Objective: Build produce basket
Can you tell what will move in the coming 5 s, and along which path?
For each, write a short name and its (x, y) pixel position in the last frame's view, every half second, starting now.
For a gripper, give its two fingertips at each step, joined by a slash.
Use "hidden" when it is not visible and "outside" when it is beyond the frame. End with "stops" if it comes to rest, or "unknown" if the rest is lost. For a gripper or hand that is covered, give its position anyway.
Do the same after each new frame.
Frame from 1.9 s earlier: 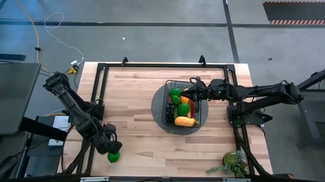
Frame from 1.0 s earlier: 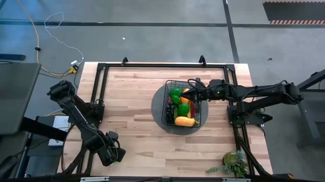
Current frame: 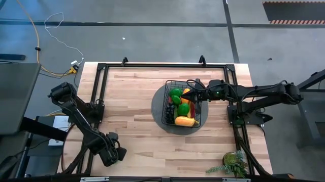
green lime: hidden (113, 157) hidden (129, 126) (138, 82) (146, 88) (148, 88) (167, 91) (185, 92) (184, 91) (182, 92)
robot's left gripper: (108, 152)/(118, 155) (108, 151)/(117, 155) (108, 149)/(115, 152) (126, 125)/(132, 128) (137, 76)/(139, 83) (145, 81)/(146, 88) (146, 82)/(147, 88) (167, 85)/(169, 91) (186, 86)/(190, 93) (185, 86)/(189, 93) (183, 82)/(188, 91)
robot's right gripper: (181, 97)/(181, 97) (181, 97)/(181, 97) (181, 96)/(181, 96) (181, 95)/(181, 95) (180, 95)/(180, 95) (180, 92)/(180, 92) (180, 92)/(180, 92) (183, 84)/(183, 84) stops

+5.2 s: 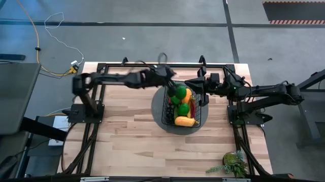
robot's left gripper: (178, 75)/(183, 85) (157, 73)/(158, 84) (140, 90)/(140, 95) (136, 91)/(136, 91) (127, 95)/(127, 95) (119, 97)/(119, 97) (126, 101)/(126, 101) (127, 103)/(127, 103) stops
robot's right gripper: (185, 82)/(185, 82) (184, 82)/(184, 82) (184, 83)/(184, 83) (184, 83)/(184, 83) (182, 86)/(182, 86) (181, 87)/(181, 87) (181, 88)/(181, 88) (181, 91)/(181, 91) (197, 92)/(197, 92) (209, 93)/(209, 93) (203, 99)/(203, 99)

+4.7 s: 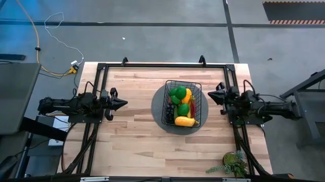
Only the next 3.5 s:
robot's right gripper: (208, 93)/(208, 93) (201, 100)/(201, 100) (201, 105)/(201, 105) stops

